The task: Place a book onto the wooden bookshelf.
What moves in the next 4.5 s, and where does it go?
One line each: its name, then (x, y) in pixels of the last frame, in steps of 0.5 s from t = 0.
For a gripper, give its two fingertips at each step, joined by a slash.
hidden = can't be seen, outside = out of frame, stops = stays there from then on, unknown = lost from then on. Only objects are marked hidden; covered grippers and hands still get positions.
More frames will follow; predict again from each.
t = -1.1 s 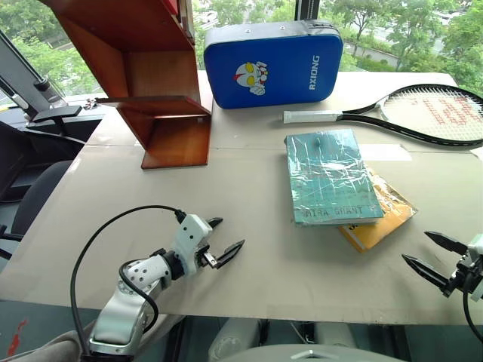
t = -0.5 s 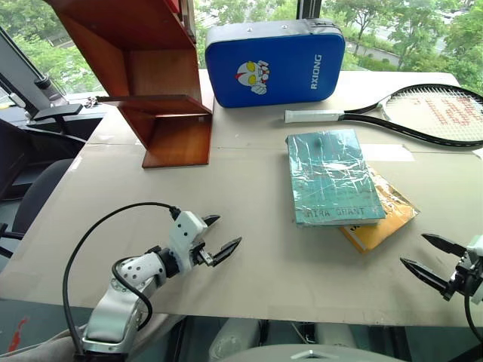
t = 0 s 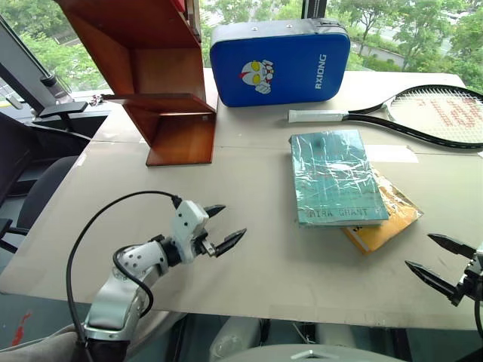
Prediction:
teal plastic-wrapped book: (333, 177) (333, 177) (326, 160) (310, 116) (293, 72) (217, 66) (165, 80) (137, 84) stops
left gripper: (226, 206)/(247, 228) (279, 196)/(285, 212) (301, 178)/(296, 191) (268, 126)/(264, 139) (235, 74)/(232, 88) (165, 62)/(165, 75) (122, 75)/(122, 87) (94, 81)/(96, 94) (96, 105)/(115, 126) (105, 134)/(146, 166)
right gripper: (427, 235)/(405, 261) (433, 216)/(410, 248) (432, 197)/(410, 231) (423, 167)/(404, 201) (414, 138)/(397, 171) (401, 106)/(384, 136) (396, 95)/(376, 121) (394, 97)/(375, 122) (398, 117)/(379, 142) (404, 144)/(383, 168)

